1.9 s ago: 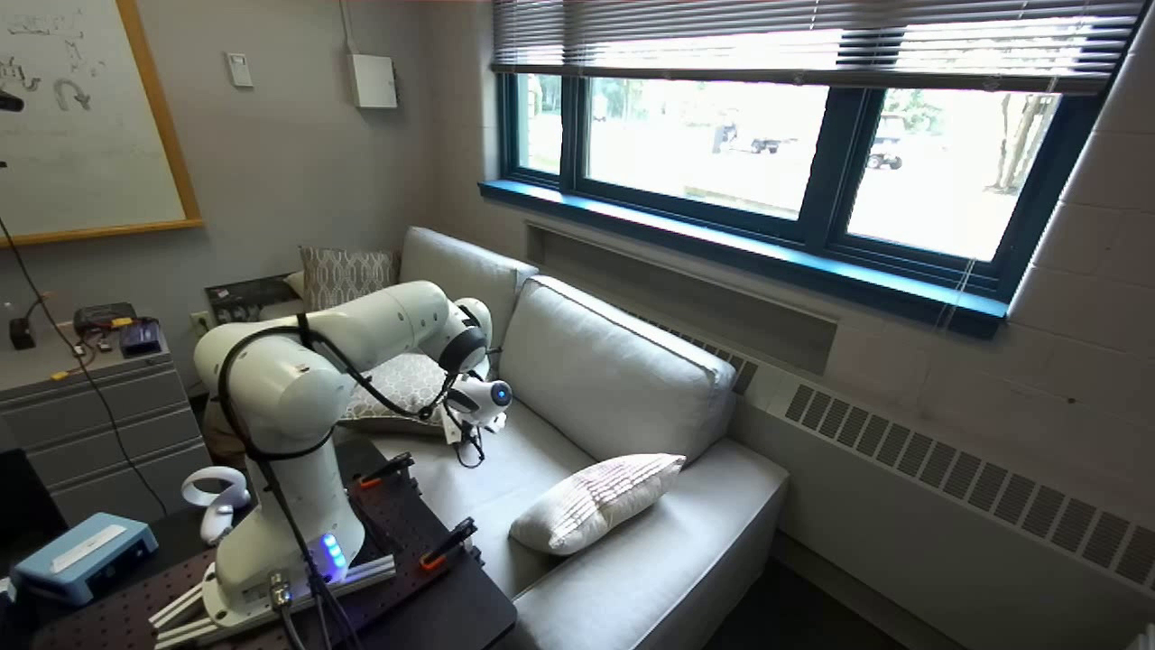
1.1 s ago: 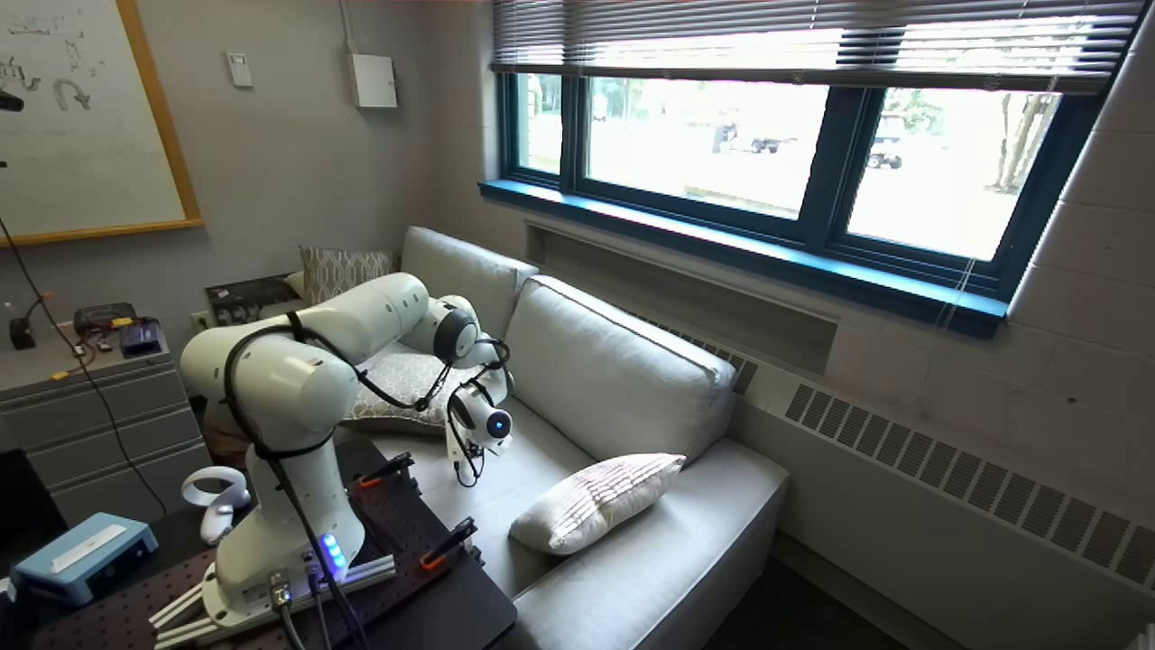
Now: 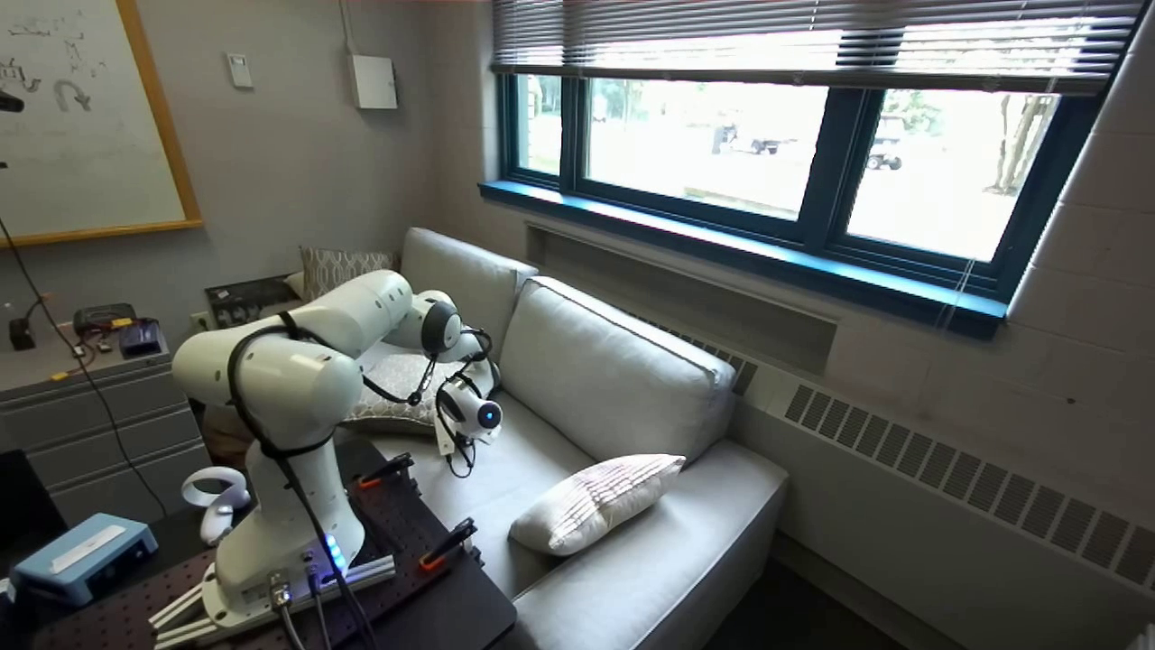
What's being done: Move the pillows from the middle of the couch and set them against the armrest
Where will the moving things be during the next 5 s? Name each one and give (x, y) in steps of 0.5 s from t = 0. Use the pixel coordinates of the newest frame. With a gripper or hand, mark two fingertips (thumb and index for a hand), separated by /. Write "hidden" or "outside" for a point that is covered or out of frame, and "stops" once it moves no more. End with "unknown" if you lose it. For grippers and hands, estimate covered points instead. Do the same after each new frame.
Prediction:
grey patterned pillow: (395, 392) (395, 392) (395, 392) (395, 392) (396, 393) (400, 395) (407, 398) (418, 403) (432, 413) (445, 427) (475, 448)
gripper: (458, 436)/(453, 411) (464, 429)/(457, 405) (463, 427)/(460, 417) (463, 424)/(462, 421) (463, 431)/(462, 428) (458, 433)/(457, 430) (446, 428)/(445, 426) (461, 406)/(459, 404) (459, 393)/(457, 391) (473, 420)/(472, 418) (503, 436)/(502, 433)

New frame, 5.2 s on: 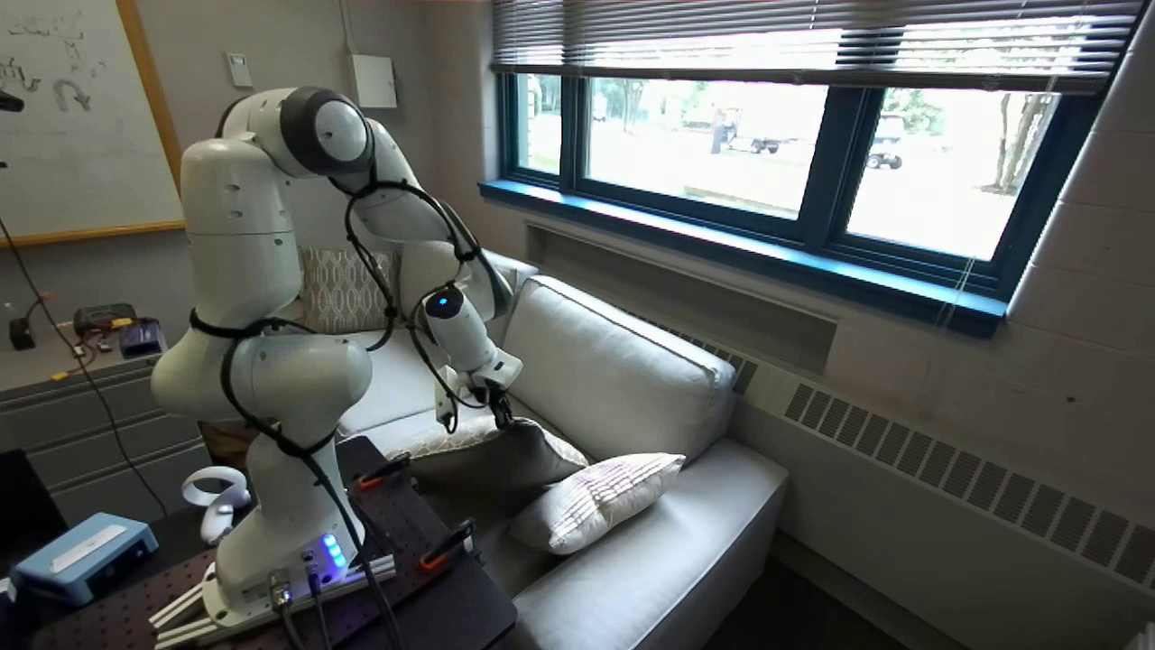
grey patterned pillow: (487, 457) (500, 446) (499, 449) (498, 454) (499, 456) (509, 450) (520, 446) (528, 446) (535, 441) (535, 444) (530, 455)
human hand: outside outside outside outside outside outside (20, 419)/(36, 435) (45, 384)/(66, 387) outside outside outside
gripper: (512, 430)/(512, 427) (516, 400)/(515, 398) (511, 405)/(509, 403) (504, 415)/(502, 413) (497, 418)/(495, 416) (547, 394)/(545, 393) (579, 396)/(578, 394) (600, 402)/(598, 401) (607, 393)/(605, 392) (605, 383)/(603, 382) (588, 403)/(586, 401)

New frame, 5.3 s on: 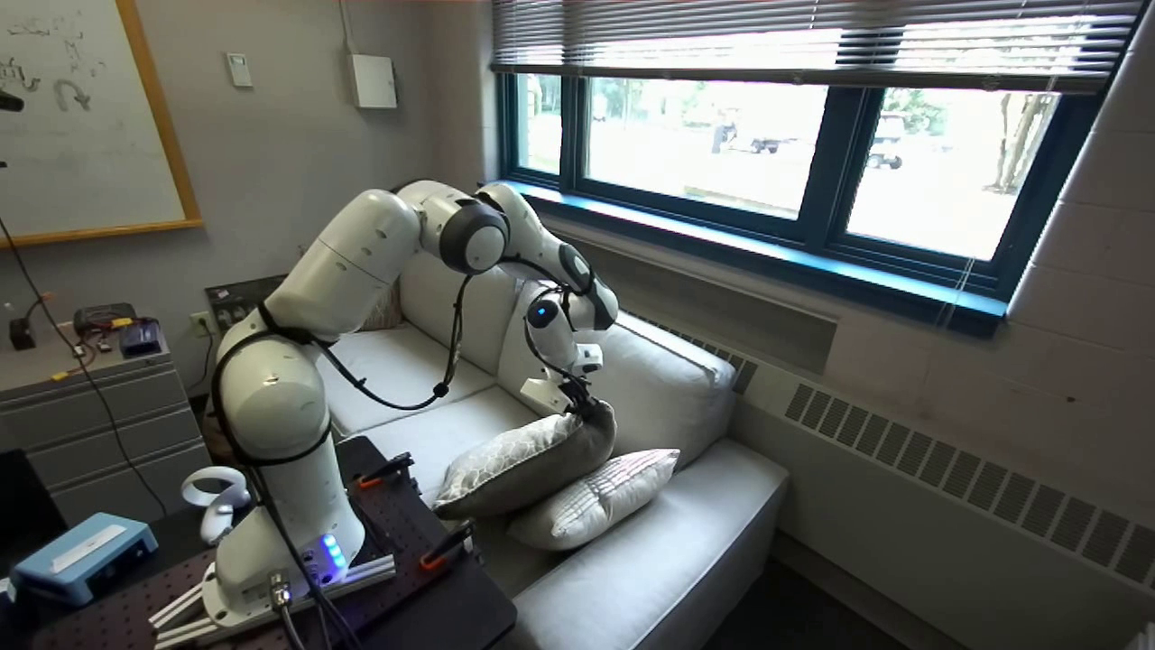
grey patterned pillow: (527, 462) (527, 463) (525, 468) (521, 473) (517, 478) (514, 482) (512, 481) (513, 476) (518, 463) (529, 441) (541, 431)
gripper: (587, 416)/(584, 415) (589, 419)/(587, 418) (581, 425)/(579, 424) (581, 440)/(566, 433) (570, 452)/(545, 434) (551, 470)/(535, 454) (535, 463)/(531, 458) (536, 450)/(535, 450) (555, 431)/(554, 430) (569, 399)/(568, 398) (580, 378)/(579, 378)

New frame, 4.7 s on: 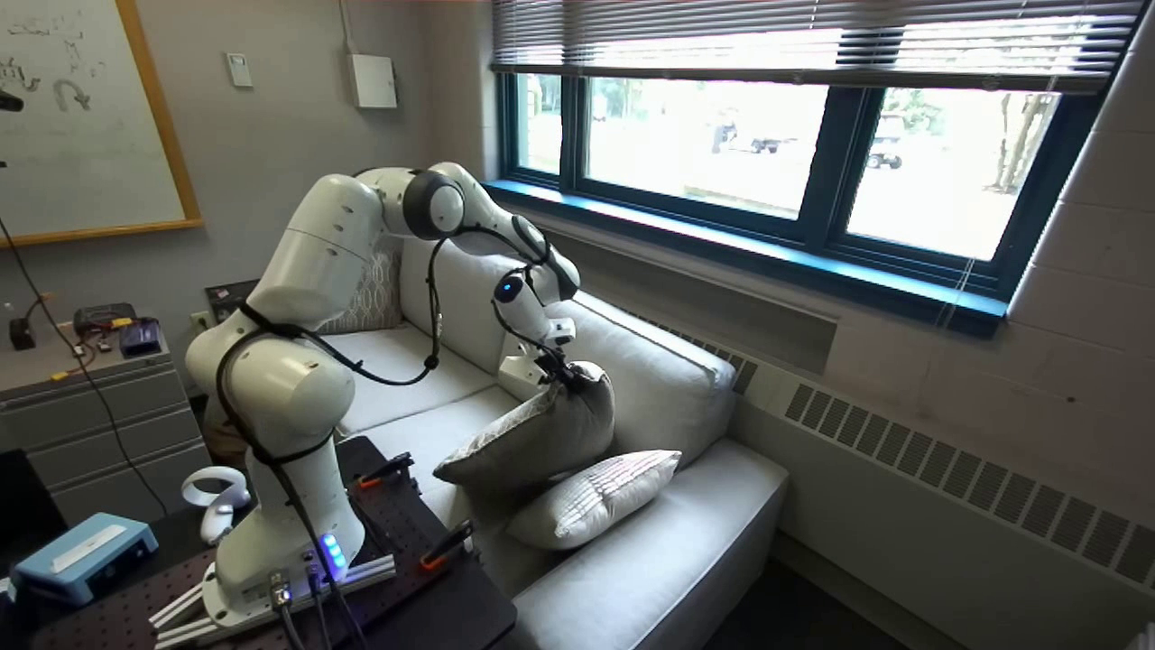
grey patterned pillow: (532, 433) (546, 430) (547, 442) (547, 456) (546, 464) (546, 468) (545, 469) (547, 456) (548, 442) (552, 446) (557, 460)
gripper: (571, 391)/(570, 391) (584, 377)/(583, 377) (584, 405)/(583, 404) (582, 419)/(582, 419) (580, 425)/(578, 425) (582, 437)/(569, 431) (582, 440)/(559, 429) (583, 415)/(559, 403) (599, 380)/(576, 369) (615, 342)/(593, 332) (609, 319)/(586, 311)

